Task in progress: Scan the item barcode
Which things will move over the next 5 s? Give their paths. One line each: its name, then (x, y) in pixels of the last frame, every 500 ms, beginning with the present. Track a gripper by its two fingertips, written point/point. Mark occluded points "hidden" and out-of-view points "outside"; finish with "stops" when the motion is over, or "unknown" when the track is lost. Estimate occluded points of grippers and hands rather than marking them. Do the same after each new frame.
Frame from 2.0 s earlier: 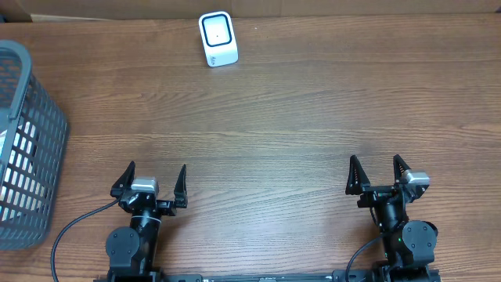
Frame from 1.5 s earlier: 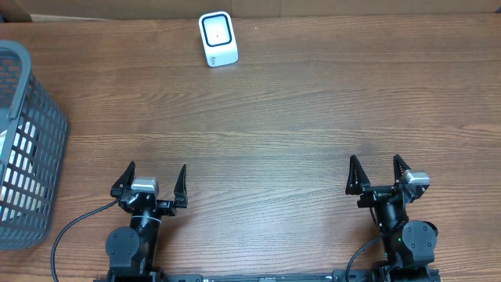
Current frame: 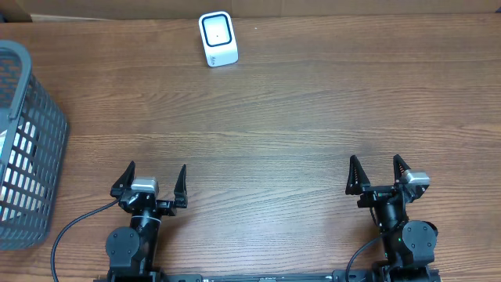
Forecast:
robot's left gripper: (137, 163)/(179, 167) (137, 163)/(179, 167) (137, 163)/(179, 167) (137, 163)/(179, 167) (137, 163)/(179, 167) (137, 163)/(179, 167) (137, 163)/(179, 167) (136, 163)/(179, 166) (133, 165)/(176, 166) (127, 124)/(173, 124) (127, 69)/(175, 67)

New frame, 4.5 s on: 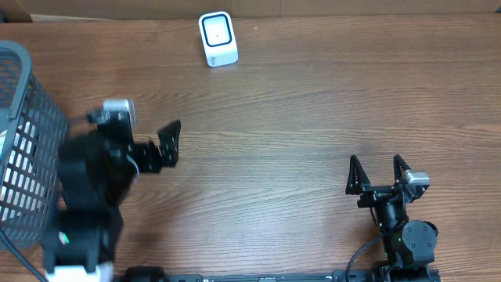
robot's left gripper: (127, 124)/(173, 124) (127, 69)/(175, 67) (130, 74)/(176, 70) (73, 79)/(118, 57) outside outside outside outside outside outside (18, 42)/(19, 41)

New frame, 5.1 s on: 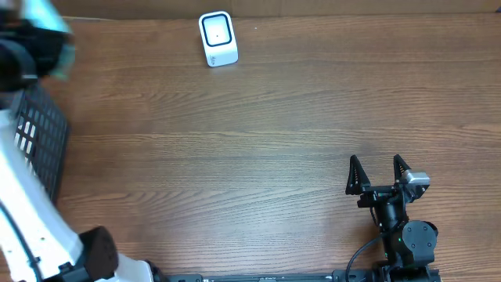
teal snack packet: (49, 34) (182, 109) (220, 150) (222, 162) stops
robot's left gripper: (71, 47)/(72, 46) (200, 120)/(201, 120) (218, 157)/(226, 156) (195, 108)/(220, 104) (4, 107)/(31, 84) outside outside/(23, 135) outside/(28, 135) (11, 167)/(44, 147) (5, 176)/(30, 160) (21, 172)/(21, 172)

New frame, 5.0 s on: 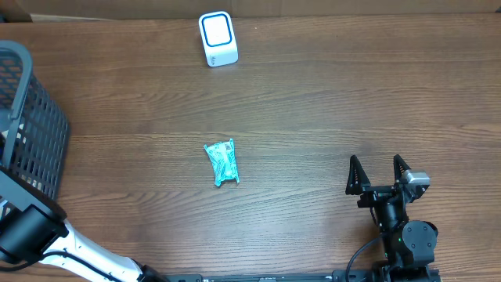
white plastic pouch: hidden hidden (22, 154) (22, 154) (22, 153) (19, 147) (11, 137) (28, 130) (76, 129) (161, 165) (165, 165)
robot's left gripper: (20, 172)/(20, 172) outside outside outside/(7, 131) outside/(17, 139) (3, 150)/(11, 143) outside outside outside (123, 113)/(125, 112) (39, 92)/(81, 68)

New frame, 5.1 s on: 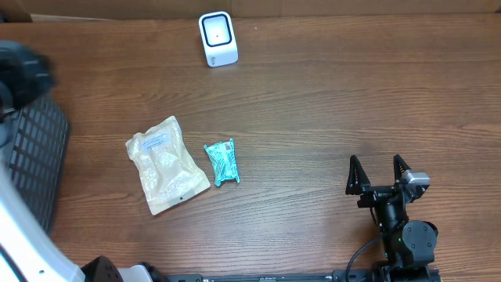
small teal tissue pack: hidden hidden hidden hidden hidden hidden (41, 66) (165, 75) (243, 112) (286, 151) (286, 151)
robot's left gripper: outside/(25, 69) outside outside/(4, 159) outside outside outside outside (181, 88)/(181, 88) (285, 143)/(285, 143) (260, 148)/(291, 148) (98, 75)/(139, 53)

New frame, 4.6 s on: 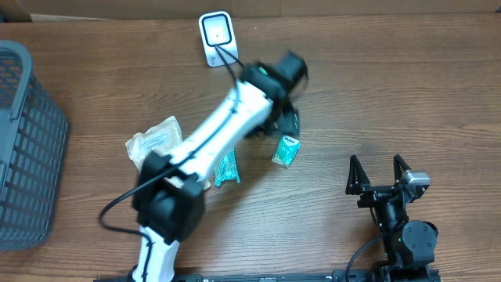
robot's left gripper: (254, 130)/(286, 128) (46, 87)/(89, 57) outside outside outside outside outside outside outside outside outside

